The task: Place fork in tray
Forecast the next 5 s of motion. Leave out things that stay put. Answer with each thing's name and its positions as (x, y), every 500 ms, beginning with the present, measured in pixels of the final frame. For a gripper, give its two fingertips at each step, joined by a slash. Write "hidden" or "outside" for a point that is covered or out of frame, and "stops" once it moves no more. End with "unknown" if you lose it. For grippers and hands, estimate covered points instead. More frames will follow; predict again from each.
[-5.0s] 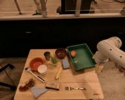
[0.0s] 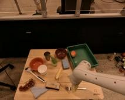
silver fork: (76, 89) (76, 89) (76, 89) (76, 89) (76, 87) (77, 86) (77, 85) (78, 84) (78, 83) (79, 82) (79, 81)
robot's right gripper: (74, 91)/(67, 76) (71, 92)/(65, 78) (72, 92)/(67, 78) (74, 92)/(70, 78) (75, 93)/(71, 79) (76, 95)/(73, 80) (76, 95)/(73, 82) (75, 90)/(74, 86) (75, 89)/(75, 87) (76, 86)/(76, 85) (77, 82)/(77, 80)

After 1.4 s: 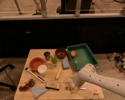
silver fork: (76, 89) (76, 88) (77, 87) (77, 85) (78, 84) (78, 83) (79, 82) (79, 81) (80, 79) (80, 77) (81, 75)
robot's right gripper: (74, 92)/(69, 77) (75, 93)/(71, 79) (76, 95)/(72, 80) (76, 95)/(73, 81) (75, 91)/(74, 85) (75, 89)/(75, 88) (76, 87)/(76, 85) (77, 82)/(76, 81) (76, 77)/(76, 76) (76, 74)/(76, 73) (77, 72)/(77, 71)

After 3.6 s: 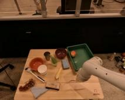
silver fork: (79, 81) (80, 79) (80, 77) (81, 75) (81, 73) (82, 71) (82, 69) (82, 67) (83, 65) (83, 63) (84, 61)
robot's right gripper: (77, 82)/(77, 80) (76, 77)/(76, 76) (76, 74)/(76, 72) (77, 72)/(77, 71) (77, 70)/(77, 69) (78, 68)/(77, 67) (79, 67)/(78, 65) (79, 65)/(79, 64) (81, 64)/(80, 63) (82, 64)/(81, 63) (82, 62)/(82, 61)

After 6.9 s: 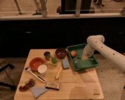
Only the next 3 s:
robot's right gripper: (82, 59)/(82, 58) (82, 59)/(82, 58) (82, 59)/(82, 58) (82, 60)/(82, 59) (82, 60)/(82, 59) (83, 61)/(82, 59) (84, 64)/(83, 57)

